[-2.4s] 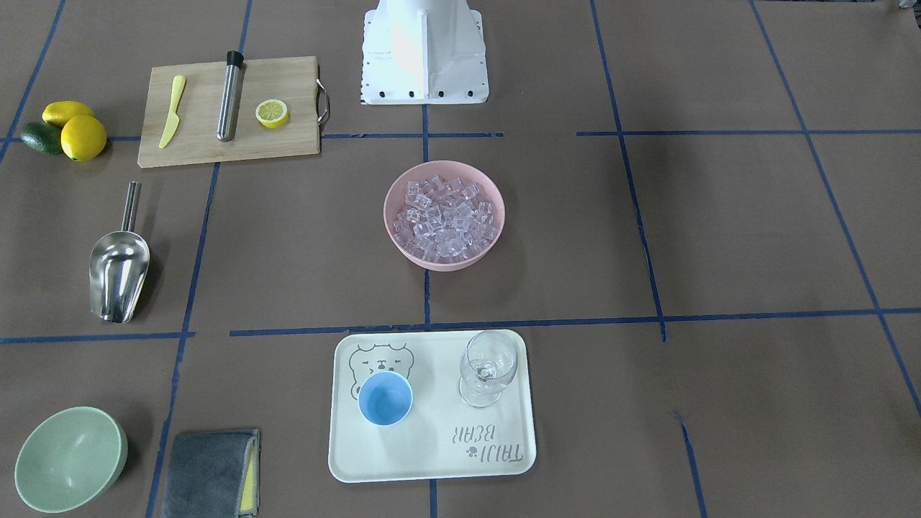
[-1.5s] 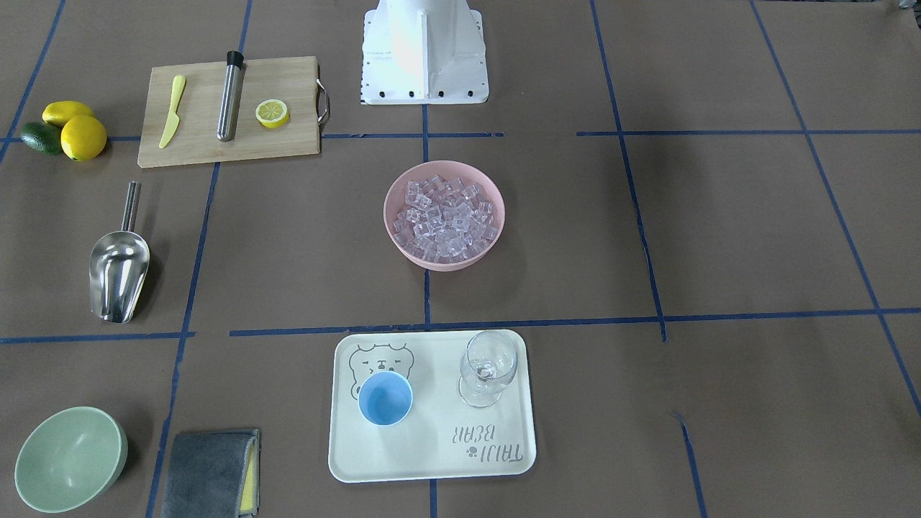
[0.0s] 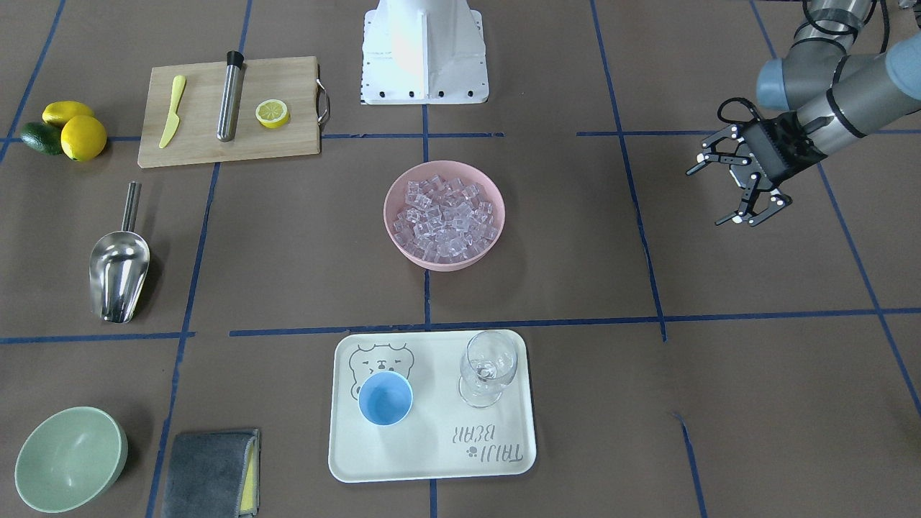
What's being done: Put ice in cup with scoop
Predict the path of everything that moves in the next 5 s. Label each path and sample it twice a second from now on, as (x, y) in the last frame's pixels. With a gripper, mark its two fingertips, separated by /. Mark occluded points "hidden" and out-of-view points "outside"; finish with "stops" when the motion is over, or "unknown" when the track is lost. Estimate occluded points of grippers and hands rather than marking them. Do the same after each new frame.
metal scoop: (121, 265) (121, 265) (121, 265) (121, 265) (121, 265) (121, 265) (121, 265) (123, 264) (130, 260) (137, 257) (157, 248)
robot's left gripper: (716, 219)/(688, 174) (616, 238)/(597, 193) (537, 232)/(525, 190) (521, 234)/(511, 191) stops
robot's right gripper: outside outside (11, 173)/outside (77, 165)/(27, 176) (121, 180)/(72, 186) (142, 188)/(93, 194) (150, 193)/(100, 199) (159, 200)/(110, 205) (159, 210)/(124, 213) (146, 214)/(135, 215) (162, 201)/(150, 205)

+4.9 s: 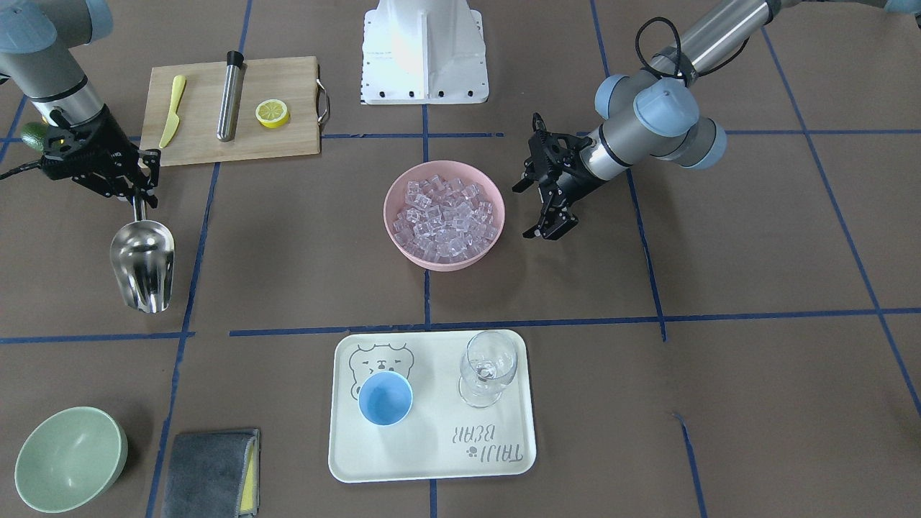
metal scoop: (142, 255) (199, 229) (256, 204) (312, 191) (364, 180) (383, 171) (376, 164) (370, 156) (368, 158) (368, 163) (368, 168)
robot's right gripper: (155, 206)/(143, 209) (191, 181)/(179, 186) (243, 163)/(233, 170) (294, 152)/(284, 160) (332, 142)/(321, 150) (339, 133)/(330, 141) (330, 121)/(321, 129) (316, 108)/(308, 116) (316, 111)/(310, 120) (319, 120)/(313, 129) (320, 128)/(314, 138)

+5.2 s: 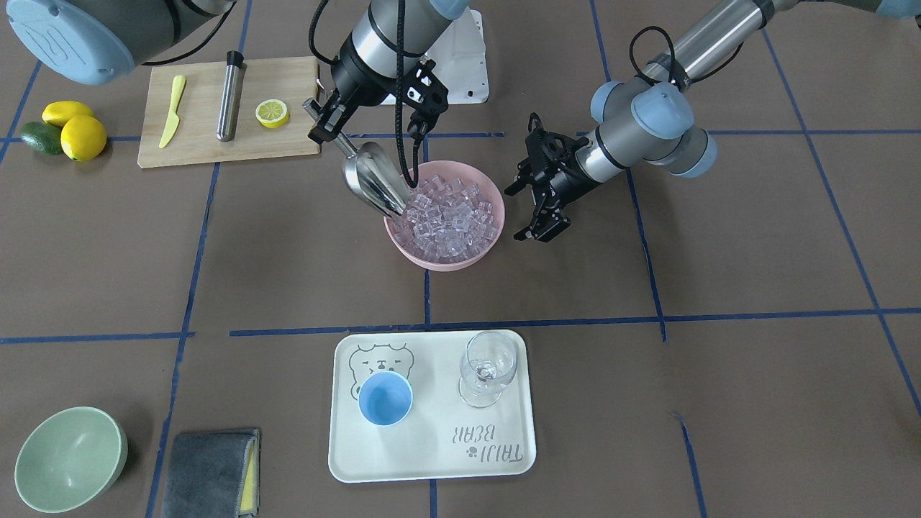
metal scoop: (368, 170) (377, 174) (390, 181) (398, 184) (405, 186) (412, 191) (418, 198) stops
robot's right gripper: (321, 129)/(316, 139) (327, 130)/(321, 140) (344, 143)/(339, 152) (351, 146)/(346, 155) (356, 154)/(351, 164) (361, 162)/(356, 171) (360, 172)/(355, 181) (373, 175)/(367, 184) (370, 173)/(364, 182) (376, 170)/(370, 179) (381, 170)/(374, 178)

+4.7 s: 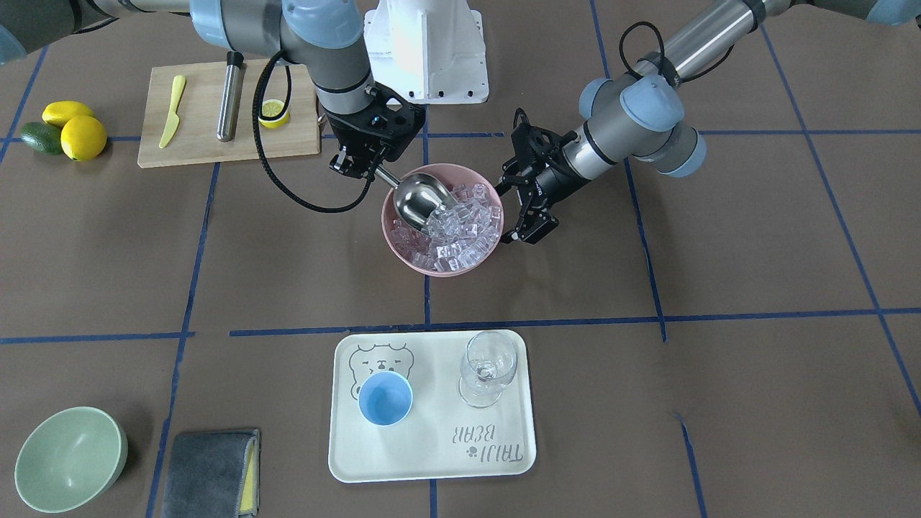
metal scoop: (419, 199) (421, 199) (424, 196) (427, 192) (429, 188) (430, 183) (431, 181) (431, 179) (431, 175) (422, 183) (398, 213)
portion of clear ice cubes: (449, 223) (450, 223) (451, 222) (452, 220) (452, 217) (451, 213) (450, 211) (449, 208) (447, 203) (437, 211) (411, 240)
robot's left gripper: (504, 241)/(493, 199) (504, 241)/(493, 199) (506, 243)/(495, 201) (507, 242)/(494, 199) (508, 242)/(495, 200) (509, 243)/(496, 201) (510, 245)/(498, 202) (512, 246)/(499, 203) (513, 247)/(500, 204) (516, 250)/(503, 207) (524, 256)/(509, 213)
robot's right gripper: (378, 168)/(372, 177) (383, 170)/(376, 179) (393, 171)/(385, 180) (394, 164)/(385, 171) (403, 153)/(394, 159) (406, 145)/(396, 152) (405, 145)/(396, 152) (412, 140)/(402, 147) (408, 137)/(398, 144) (403, 132)/(392, 139) (382, 164)/(370, 170)

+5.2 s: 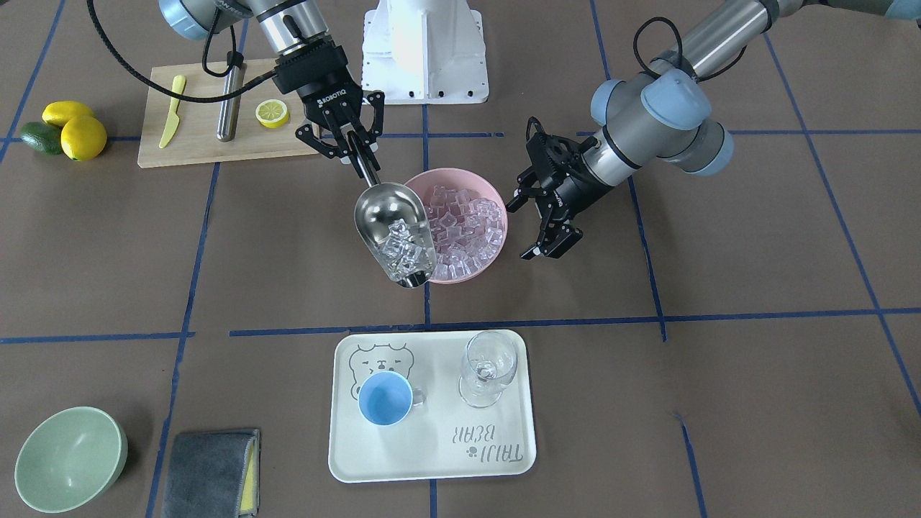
metal scoop: (391, 222) (379, 262) (367, 303) (359, 320) (355, 313) (349, 306) (342, 297) (261, 288) (170, 279) (118, 272) (135, 266)
portion of clear ice cubes: (403, 249) (389, 291) (375, 333) (371, 362) (375, 378) (383, 390) (392, 400) stops
robot's left gripper: (526, 257)/(510, 214) (528, 258)/(512, 215) (529, 259)/(512, 216) (529, 259)/(513, 216) (529, 260)/(513, 216) (529, 260)/(513, 217) (542, 265)/(524, 222) (587, 277)/(564, 235) (669, 288)/(637, 248) (732, 285)/(693, 248) (769, 280)/(729, 246)
robot's right gripper: (378, 171)/(366, 177) (366, 214)/(353, 219) (360, 266)/(347, 269) (354, 255)/(341, 259) (351, 250)/(336, 253) (349, 242)/(334, 245) (342, 233)/(327, 236) (277, 219)/(261, 221) (185, 217)/(170, 218) (141, 218)/(128, 218) (162, 215)/(151, 215)

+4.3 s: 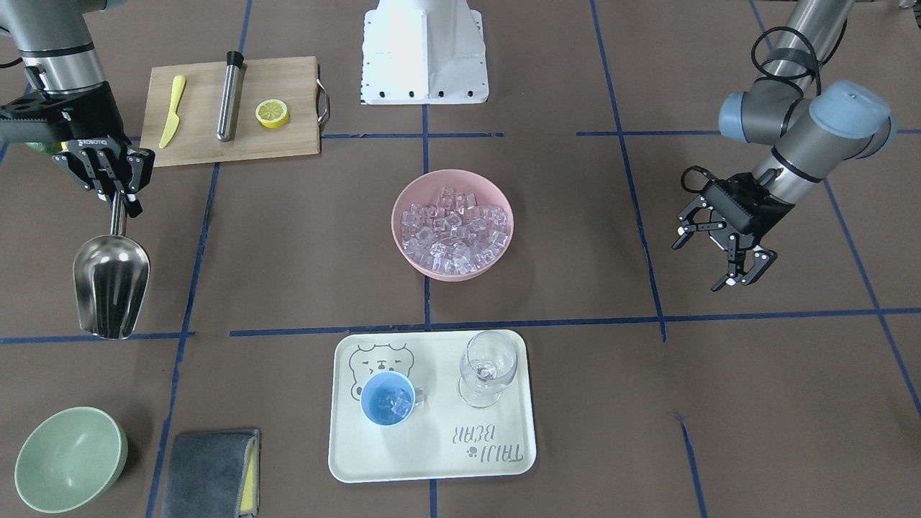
metal scoop: (112, 273) (129, 268) (146, 263) stops
robot's left gripper: (712, 285)/(676, 248) (758, 282)/(718, 246) (780, 281)/(738, 247) (782, 281)/(740, 247) (787, 281)/(744, 247) (815, 283)/(767, 250) outside/(864, 250) outside outside outside outside
robot's right gripper: (139, 216)/(126, 216) (154, 218)/(143, 217) (172, 213)/(161, 213) (177, 213)/(166, 212) (179, 213)/(162, 212) (190, 199)/(145, 199) (148, 187)/(95, 191) (24, 185)/outside outside outside outside

